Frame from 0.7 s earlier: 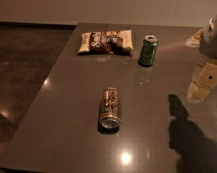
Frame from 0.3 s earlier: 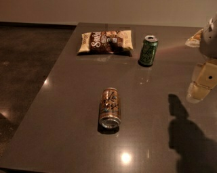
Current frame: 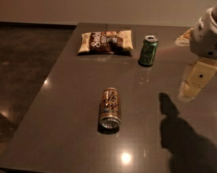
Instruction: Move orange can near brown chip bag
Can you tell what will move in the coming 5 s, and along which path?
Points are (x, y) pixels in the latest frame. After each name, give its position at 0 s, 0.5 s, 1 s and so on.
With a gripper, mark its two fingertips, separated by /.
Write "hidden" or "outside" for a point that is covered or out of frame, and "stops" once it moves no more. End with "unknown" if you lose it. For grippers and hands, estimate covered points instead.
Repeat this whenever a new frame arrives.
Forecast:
orange soda can: (110, 108) (110, 108) (110, 108) (110, 108) (110, 108) (110, 108) (110, 108) (110, 108) (107, 106) (104, 102) (104, 95)
robot gripper: (176, 43)/(183, 100) (148, 45)/(163, 101) (124, 52)/(148, 106) (104, 62)/(139, 112) (92, 72)/(136, 114) (84, 82)/(134, 116) (81, 87)/(134, 117) (83, 91)/(128, 118) (89, 95)/(120, 116) (95, 95)/(114, 111) (97, 88)/(113, 104)

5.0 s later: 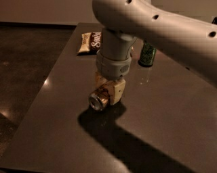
orange soda can: (104, 95) (101, 80) (98, 71) (96, 65) (94, 62) (92, 59) (89, 58) (89, 58) (91, 57) (95, 57) (99, 58)
robot gripper: (97, 88)/(113, 104) (97, 73)/(106, 89) (96, 65)/(100, 80) (96, 61)/(95, 75) (94, 58)/(92, 71) (92, 55)/(90, 68) (88, 54)/(87, 67) (88, 55)/(86, 67) (90, 54)/(88, 65) (93, 53)/(92, 65) (97, 55)/(95, 66)

